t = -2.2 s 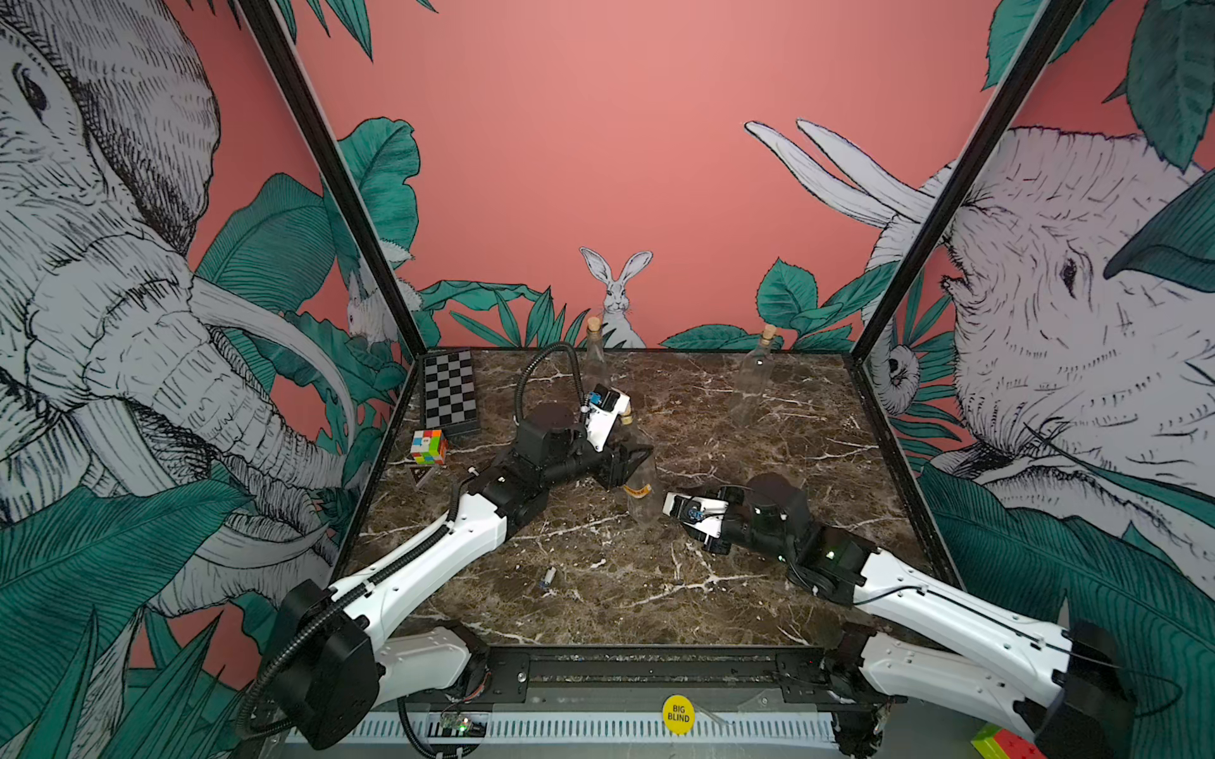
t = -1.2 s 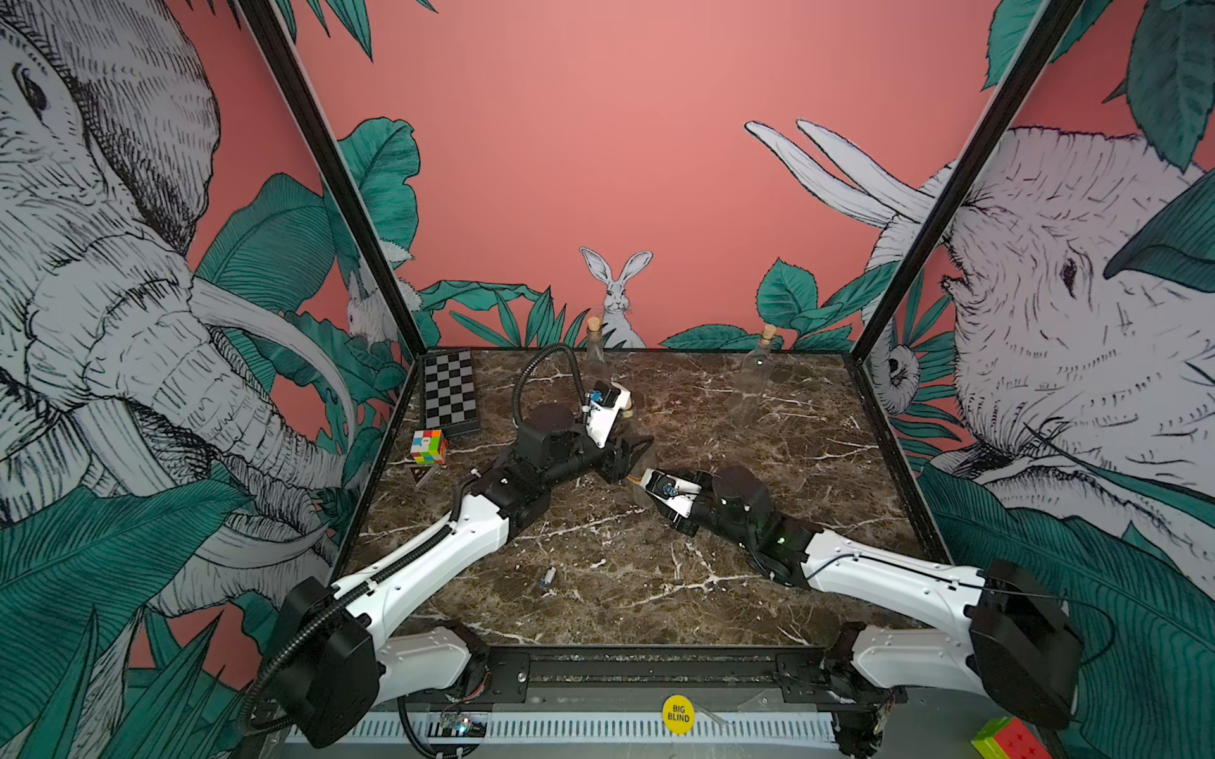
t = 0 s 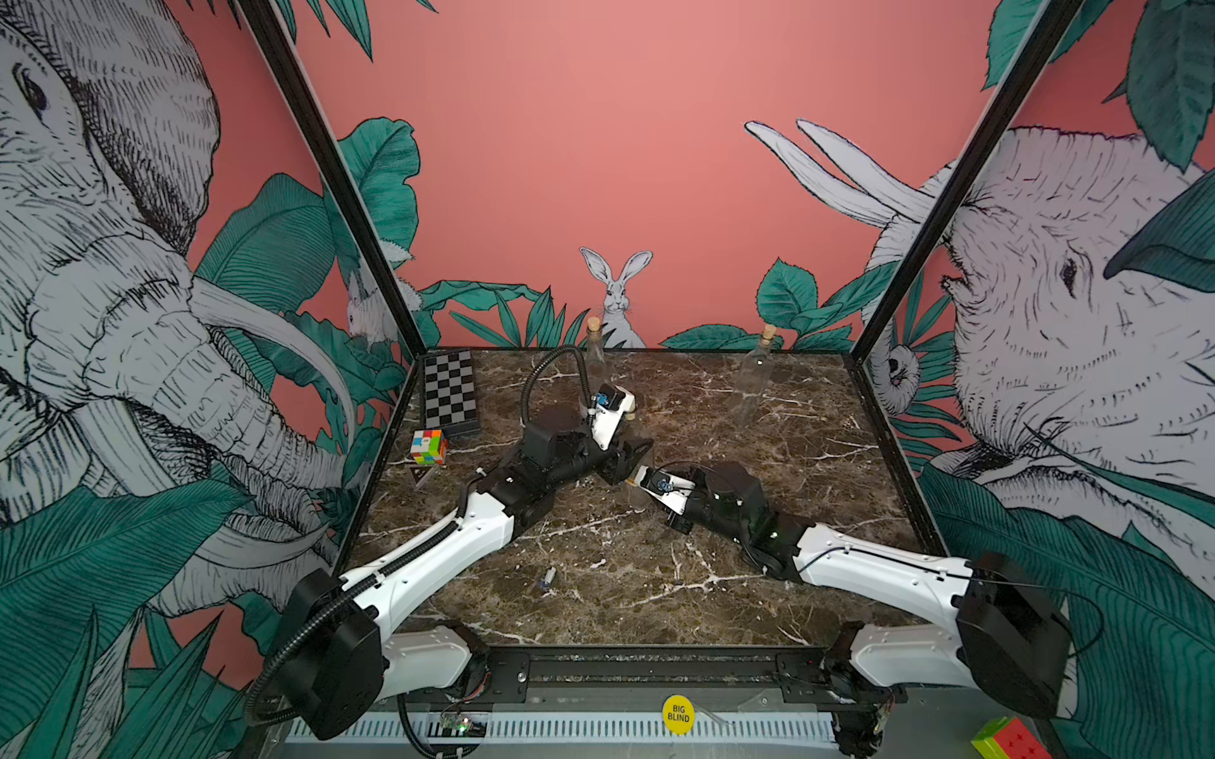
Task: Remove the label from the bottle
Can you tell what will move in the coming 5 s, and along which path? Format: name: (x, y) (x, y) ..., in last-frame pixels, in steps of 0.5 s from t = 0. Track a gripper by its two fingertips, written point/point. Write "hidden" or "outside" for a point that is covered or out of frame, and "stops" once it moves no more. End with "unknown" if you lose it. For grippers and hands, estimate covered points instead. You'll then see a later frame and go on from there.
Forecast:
robot's right gripper: (642, 487)/(647, 477) (642, 486)/(647, 476) (643, 484)/(648, 475) (644, 478)/(650, 470) (647, 473)/(650, 469) (650, 471)/(650, 471) stops

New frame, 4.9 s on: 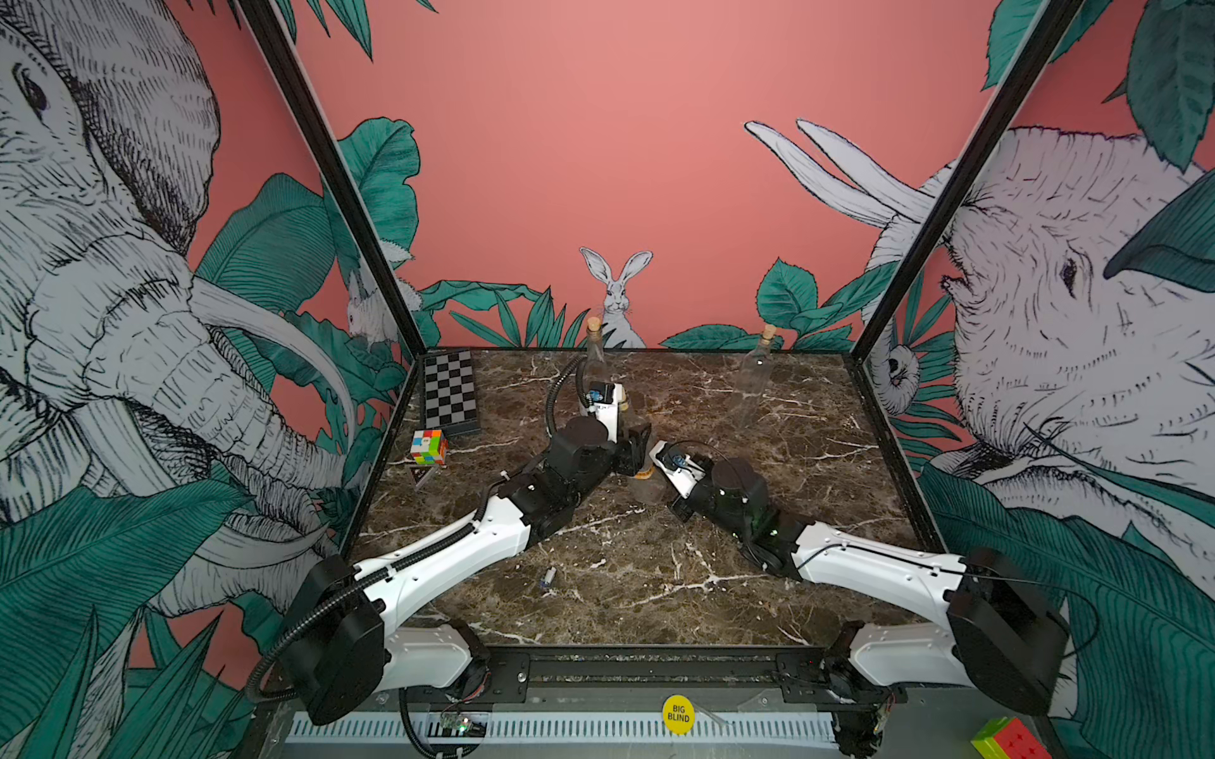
robot's right gripper: (653, 466)/(653, 466) (655, 464)/(655, 464) (674, 472)/(690, 454) (690, 480)/(723, 442) (665, 488)/(681, 458) (658, 476)/(670, 456) (660, 468)/(669, 455) (662, 461)/(666, 455) (661, 456)/(661, 456) stops

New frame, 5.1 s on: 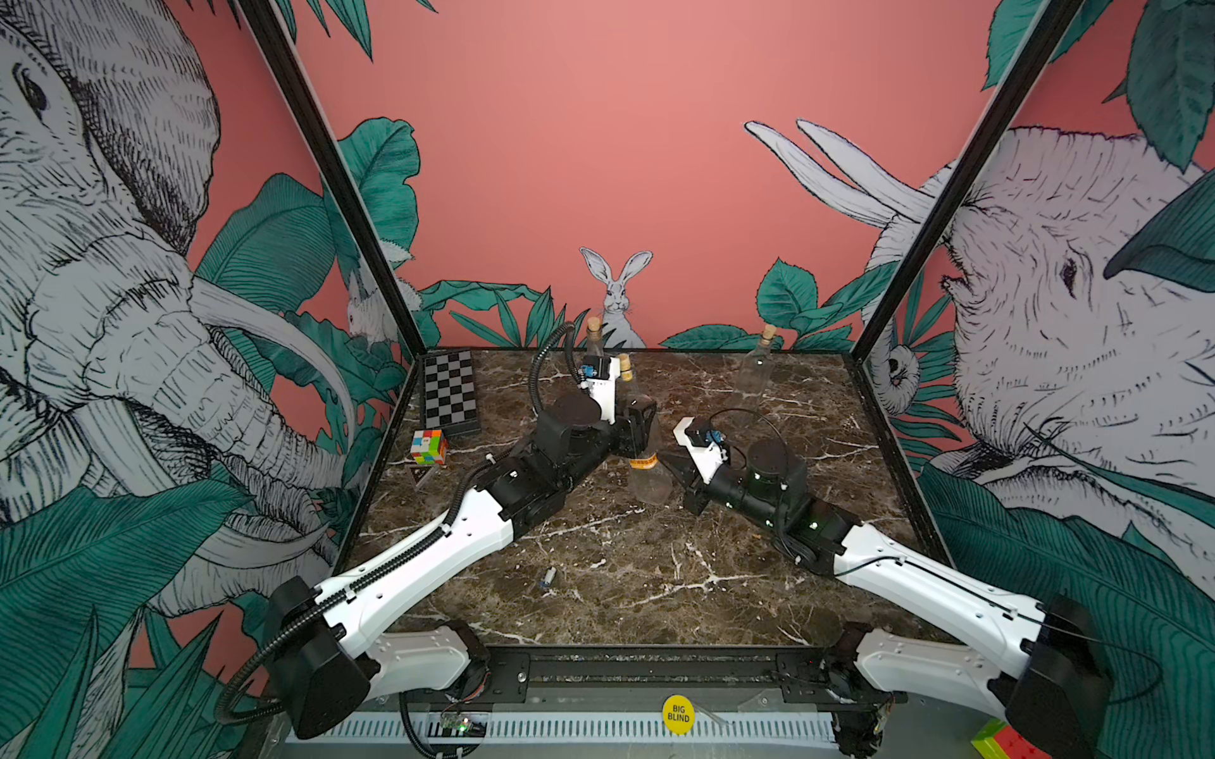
clear corked bottle (orange label): (640, 440) (634, 436) (630, 435) (625, 435) (620, 435) (617, 434) (614, 433) (610, 433) (606, 433) (600, 434) (594, 436)
robot's left gripper: (625, 399)/(652, 402) (617, 397)/(645, 399) (612, 396)/(641, 397) (606, 398)/(635, 397) (599, 398)/(629, 395) (595, 398)/(625, 395) (590, 396)/(620, 391) (586, 394)/(617, 389) (580, 395)/(611, 389) (574, 397)/(604, 389) (569, 401)/(598, 390)
robot's right gripper: (656, 457)/(656, 456) (655, 457)/(655, 457) (654, 457)/(654, 457) (651, 461)/(651, 461) (645, 465)/(645, 465) (642, 469)/(642, 468) (640, 471)/(640, 471) (638, 473)/(638, 473) (638, 480)/(638, 480) (627, 496)/(643, 472) (609, 491)/(630, 460)

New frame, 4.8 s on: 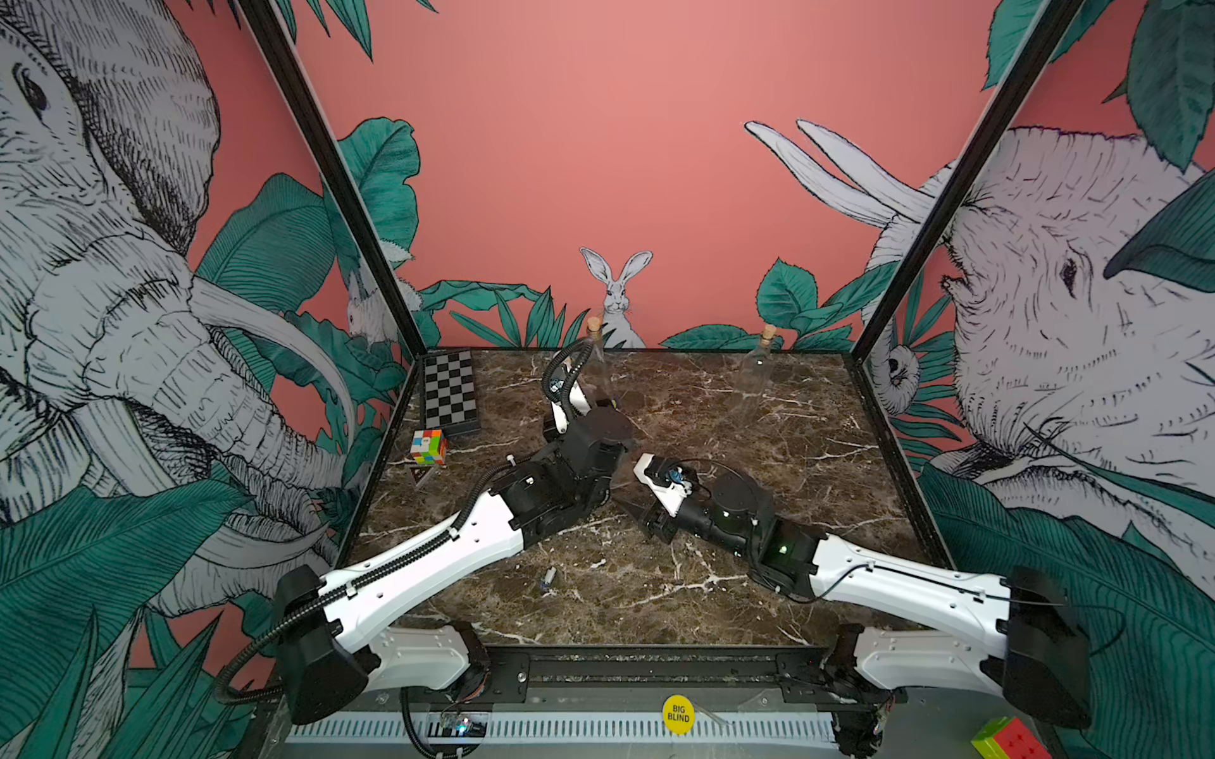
clear corked bottle (orange label): (594, 436) (594, 436) (594, 436) (594, 436) (594, 436) (594, 436) (594, 436) (591, 434) (584, 429) (576, 423) (567, 431)
orange label: hidden hidden hidden hidden hidden hidden hidden hidden hidden (661, 537) (657, 569)
robot's right gripper: (614, 498)/(635, 465) (605, 474)/(623, 450) (602, 473)/(613, 458) (607, 464)/(612, 459) (608, 459)/(608, 459) (607, 463)/(607, 463) (606, 468)/(606, 468) (607, 470)/(608, 470) (619, 474)/(619, 474) (669, 500)/(669, 500) (659, 571)/(659, 571)

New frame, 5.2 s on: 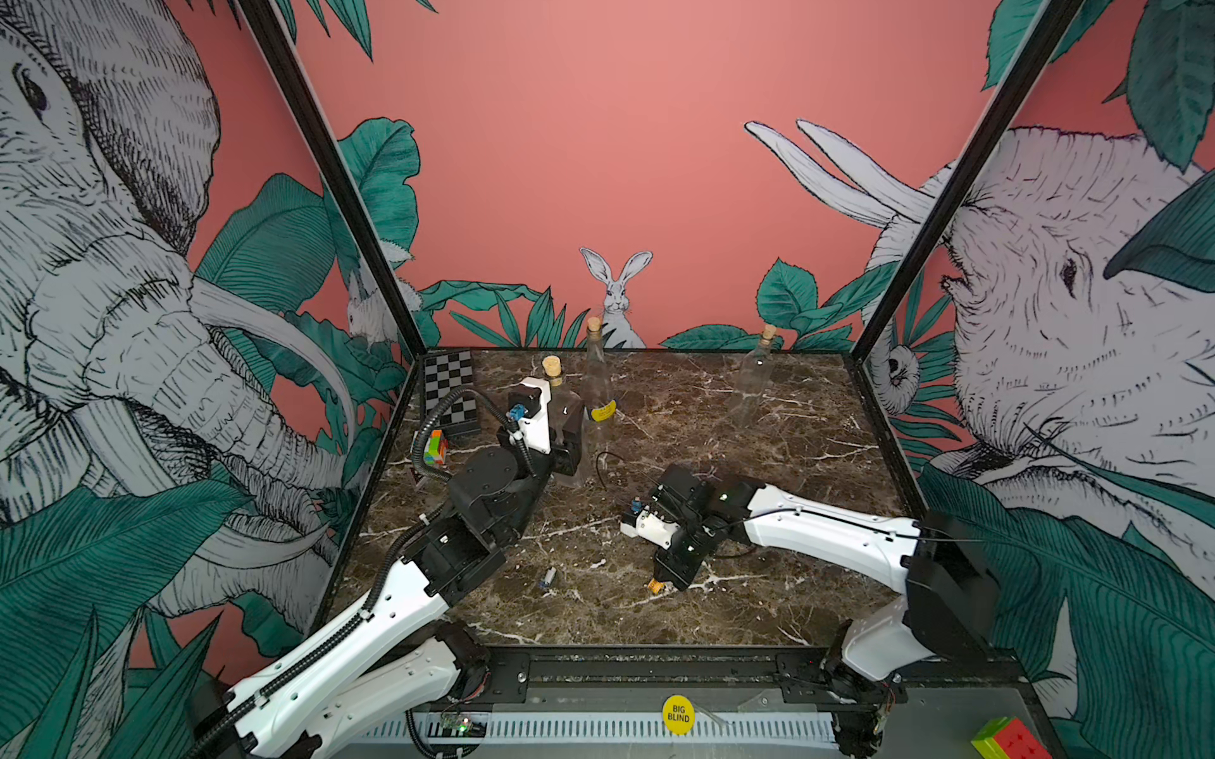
clear corked bottle (orange label): (564, 436) (543, 435) (537, 436) (554, 428) (597, 417) (680, 417) (690, 408) (688, 396) (684, 389) stops
robot's left gripper: (547, 393)/(580, 401) (524, 392)/(558, 397) (518, 393)/(553, 398) (515, 395)/(550, 400) (594, 379)/(623, 395) (686, 383)/(707, 401) (695, 371)/(716, 386) (687, 367)/(709, 379) (680, 360)/(702, 371) stops
robot's right gripper: (656, 578)/(656, 577) (654, 576)/(654, 576) (658, 575)/(663, 564) (662, 554)/(673, 533) (704, 440)/(731, 425) (761, 419)/(792, 412) (773, 418)/(808, 413) stops

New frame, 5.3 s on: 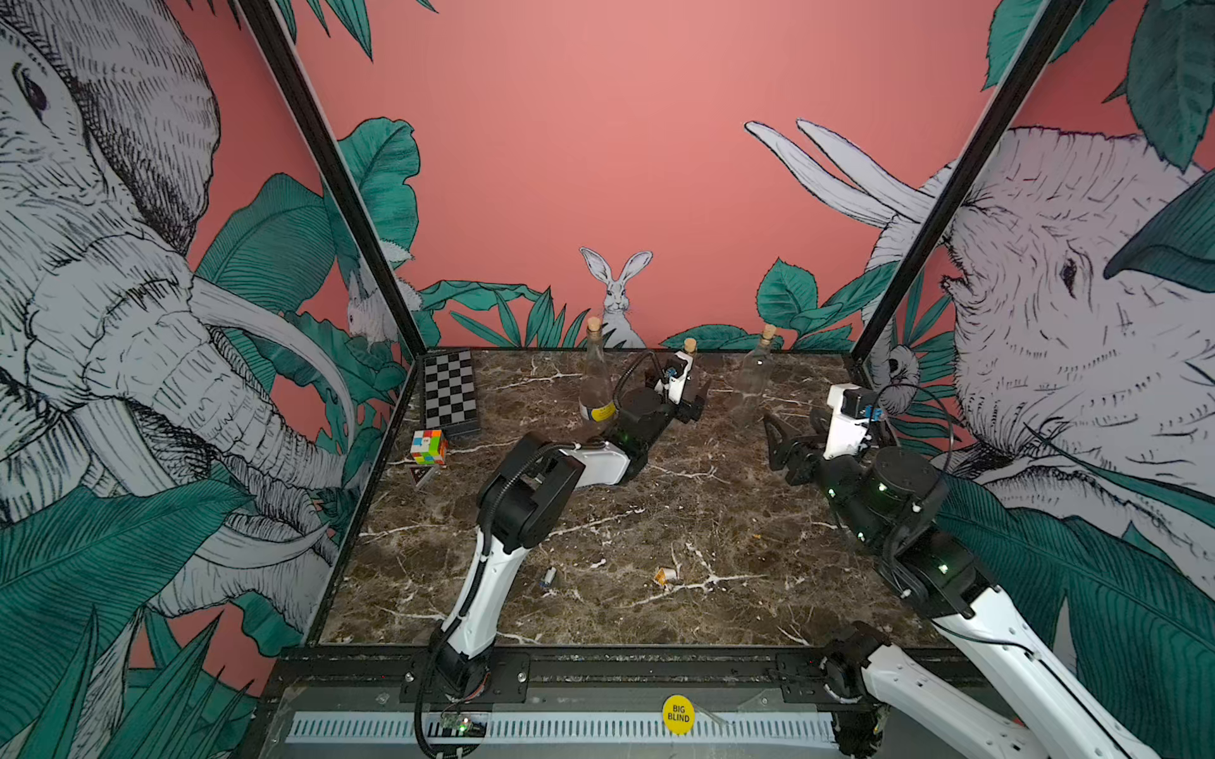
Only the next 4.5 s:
clear corked bottle (yellow label): (598, 383) (598, 383) (598, 383) (598, 383) (598, 383) (598, 383) (598, 383) (597, 385) (607, 424) (617, 463)
robot's left gripper: (678, 361)/(712, 380) (665, 349)/(706, 372) (615, 267)/(673, 299) (520, 302)/(568, 322) (566, 337)/(600, 358) (580, 335)/(608, 354) (594, 340)/(617, 357) (606, 341)/(614, 347) (602, 345)/(610, 351) (629, 408)/(634, 420)
robot's right gripper: (767, 414)/(807, 410) (765, 415)/(805, 410) (761, 411)/(801, 402) (730, 447)/(758, 425) (700, 449)/(728, 429) (693, 446)/(720, 428) (685, 446)/(712, 431) (686, 440)/(713, 425) (688, 437)/(716, 424) (709, 433)/(738, 419)

